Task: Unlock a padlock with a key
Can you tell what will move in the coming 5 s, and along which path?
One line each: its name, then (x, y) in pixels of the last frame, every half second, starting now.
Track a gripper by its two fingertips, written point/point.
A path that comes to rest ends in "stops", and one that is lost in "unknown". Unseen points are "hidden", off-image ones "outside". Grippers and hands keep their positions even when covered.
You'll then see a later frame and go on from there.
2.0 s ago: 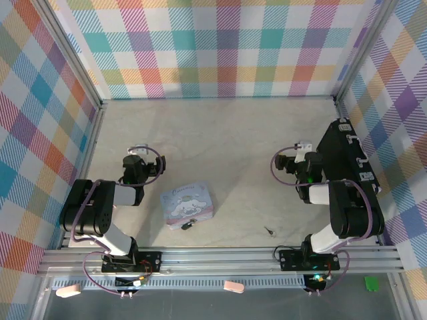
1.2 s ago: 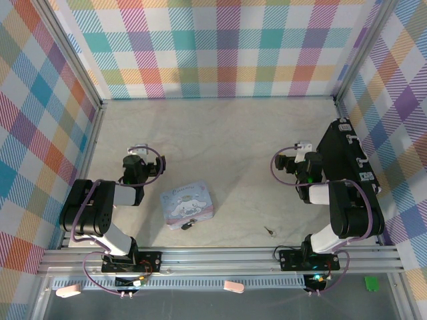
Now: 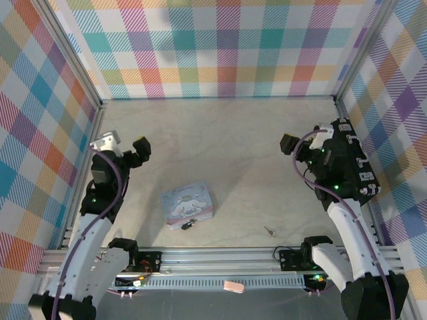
small key with ring: (270, 231) (270, 231) (270, 231) (270, 231) (270, 231) hidden hidden hidden (212, 155) (207, 155) (206, 155)
robot's left gripper: (115, 144)/(140, 136) (121, 161)/(144, 151) (121, 171)/(145, 162) (119, 174)/(143, 164) (120, 174)/(144, 164) (120, 174)/(144, 164) (123, 174)/(146, 165) (155, 158)/(173, 150) (188, 148)/(203, 144) (195, 147)/(204, 145) (198, 146)/(203, 146)
robot's right gripper: (291, 133)/(315, 137) (278, 153)/(302, 160) (261, 207)/(285, 211) (274, 228)/(285, 231) (273, 229)/(279, 231) (273, 229)/(276, 230) (272, 222)/(272, 222) (238, 169)/(238, 169) (214, 152)/(215, 152) (211, 152)/(211, 152) (211, 153)/(211, 153)

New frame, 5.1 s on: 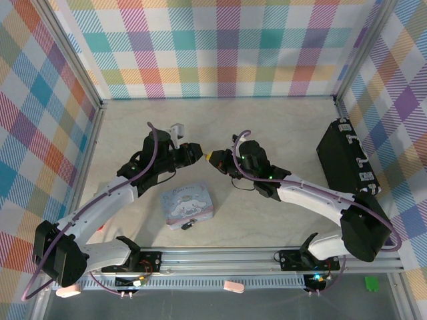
small key with ring: (206, 155) (206, 153) (205, 150) (209, 147) (213, 145) (213, 144) (212, 145) (223, 150) (235, 159) (239, 164) (240, 165)
robot's left gripper: (199, 146)/(202, 146) (200, 147)/(201, 147) (200, 142)/(200, 142) (208, 139)/(208, 139) (211, 136)/(211, 136) (211, 135)/(211, 135) (210, 135)/(210, 135) (188, 141)/(201, 137) (152, 180)/(177, 181) (153, 216)/(178, 223) (164, 215)/(187, 223)
robot's right gripper: (210, 153)/(211, 153) (210, 153)/(211, 153) (214, 141)/(218, 144) (216, 138)/(218, 140) (216, 139)/(217, 140) (216, 140)/(216, 141) (216, 141)/(216, 141) (224, 146)/(224, 146) (242, 161)/(242, 161) (244, 162)/(244, 162) (246, 163)/(246, 163)

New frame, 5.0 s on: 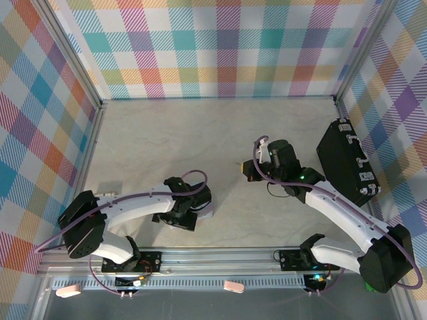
blue and pink cartoon tin box: (187, 205) (198, 183) (208, 151) (207, 147) (207, 147) (207, 147) (207, 147) (207, 147) (207, 148) (208, 152) (209, 155)
small black padlock: hidden (202, 206) (211, 172) (207, 167) (207, 167) hidden hidden hidden hidden hidden hidden
small key with ring: (240, 165) (242, 164) (249, 168) (250, 169) (249, 171) (249, 171) (248, 172) (248, 172) (246, 174) (238, 179) (230, 181)
robot's left gripper: (164, 214)/(187, 222) (176, 189)/(194, 198) (183, 155)/(199, 163) (177, 153)/(197, 157) (182, 165)/(201, 167) (193, 166)/(208, 167) (199, 166)/(211, 166) (203, 165)/(210, 164) (207, 162)/(210, 162) (208, 168)/(211, 168) (210, 174)/(213, 174)
robot's right gripper: (246, 163)/(246, 163) (247, 163)/(247, 163) (254, 167)/(254, 167) (255, 168)/(255, 168) (254, 169)/(254, 169) (253, 170)/(253, 170) (253, 170)/(253, 170) (252, 171)/(253, 171) (252, 172)/(252, 172) (243, 176)/(243, 176) (230, 178)/(230, 178)

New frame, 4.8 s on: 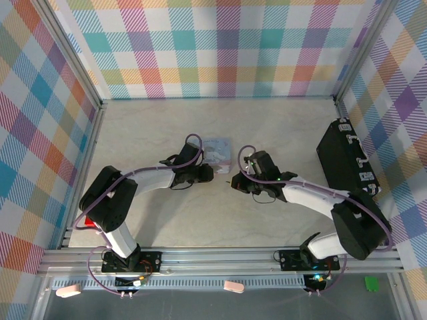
small key with ring: (230, 183) (229, 179) (228, 175) (228, 174) (229, 175) (229, 175) (229, 175) (229, 176) (228, 178) (224, 182) (225, 178)
robot's left gripper: (210, 172)/(213, 172) (210, 173)/(213, 173) (201, 178)/(212, 177) (202, 176)/(215, 174) (204, 176)/(211, 175) (203, 176)/(212, 176) (201, 173)/(212, 175) (204, 169)/(212, 171) (207, 173)/(209, 173) (205, 179)/(207, 180) (207, 183)/(209, 184)
robot's right gripper: (234, 181)/(234, 181) (228, 175)/(228, 175) (230, 172)/(230, 172) (232, 173)/(232, 173) (233, 174)/(233, 174) (233, 174)/(233, 174) (233, 174)/(233, 174) (233, 174)/(233, 174) (232, 175)/(232, 175) (227, 180)/(227, 180) (226, 174)/(226, 174)

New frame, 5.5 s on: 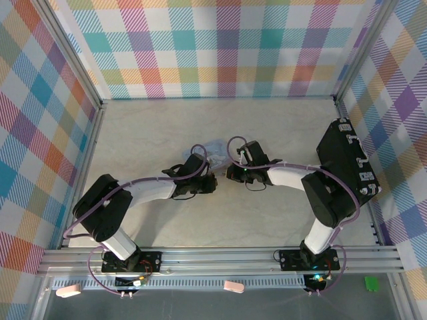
blue and pink cartoon tin box: (207, 158) (207, 155) (207, 153) (206, 151) (205, 149) (204, 148) stops
robot's left gripper: (215, 182)/(215, 183) (218, 178)/(218, 178) (218, 172)/(218, 172) (219, 170)/(219, 170) (219, 169)/(219, 169) (217, 166)/(217, 166) (218, 166)/(218, 166) (219, 165)/(219, 165) (216, 166)/(216, 165) stops

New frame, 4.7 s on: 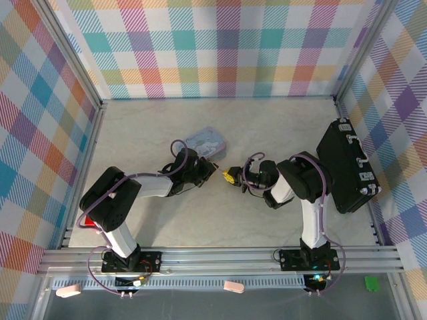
small black padlock: (214, 165) (214, 164) (213, 164) (213, 163) (213, 160) (212, 155) (212, 153) (212, 153) (212, 151) (212, 153) (211, 155)
small key with ring: (222, 171) (222, 171) (221, 170) (220, 168) (220, 166) (219, 161) (219, 159) (219, 159) (219, 157) (218, 159) (218, 163)
robot's left gripper: (215, 166)/(215, 166) (215, 166)/(215, 166) (216, 165)/(216, 165) (216, 164)/(216, 164) (216, 161)/(216, 161) (216, 157)/(216, 157) (216, 156)/(216, 156) (216, 156)/(216, 156) (216, 153)/(216, 153) (216, 157)/(217, 156) (215, 162)/(217, 159)
robot's right gripper: (226, 169)/(226, 169) (225, 168)/(225, 168) (224, 168)/(224, 168) (223, 166)/(223, 166) (224, 162)/(224, 162) (222, 158)/(222, 158) (222, 157)/(222, 157) (222, 157)/(222, 157) (221, 154)/(221, 154) (222, 157)/(222, 157) (220, 162)/(220, 162)

